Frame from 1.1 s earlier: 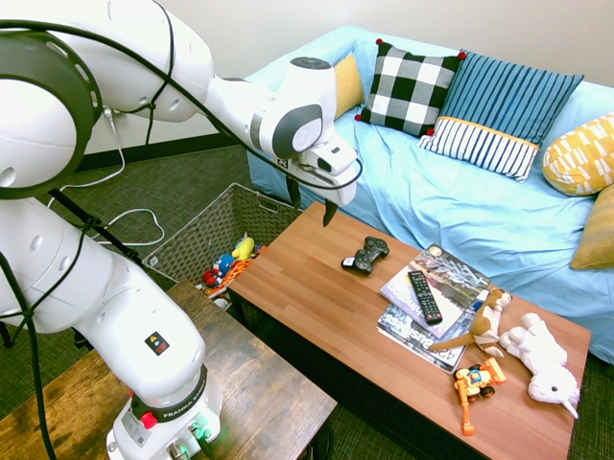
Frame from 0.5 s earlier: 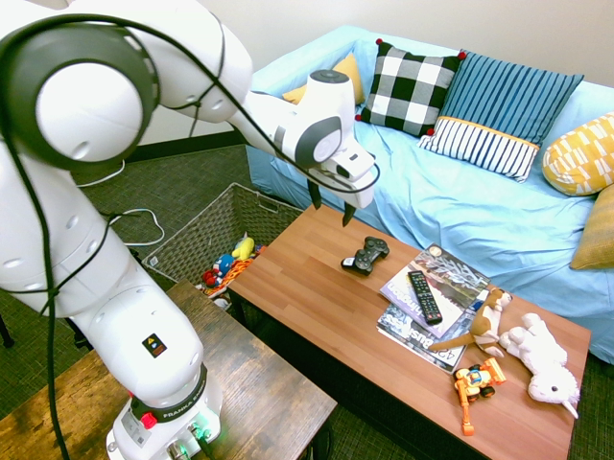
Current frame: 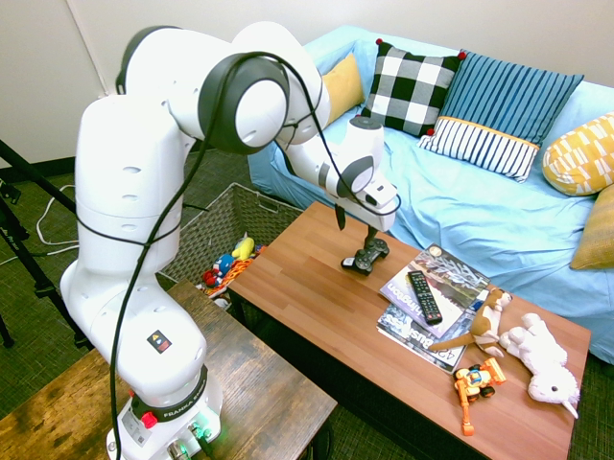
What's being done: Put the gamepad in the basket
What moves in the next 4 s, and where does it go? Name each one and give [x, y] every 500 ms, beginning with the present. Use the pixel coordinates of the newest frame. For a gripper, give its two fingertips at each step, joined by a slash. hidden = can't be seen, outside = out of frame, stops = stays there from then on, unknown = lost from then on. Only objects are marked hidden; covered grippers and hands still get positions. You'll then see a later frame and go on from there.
black gamepad: [366, 256] [366, 256] [366, 256] [366, 256] [364, 251] [301, 211] [258, 198] [239, 212] [227, 232]
robot gripper: [342, 229]/[366, 248] [349, 243]/[372, 261] [354, 253]/[375, 269] [357, 256]/[374, 268] [358, 250]/[372, 262] [295, 210]/[310, 220] [251, 198]/[268, 205] [232, 212]/[248, 219] [220, 232]/[235, 240]

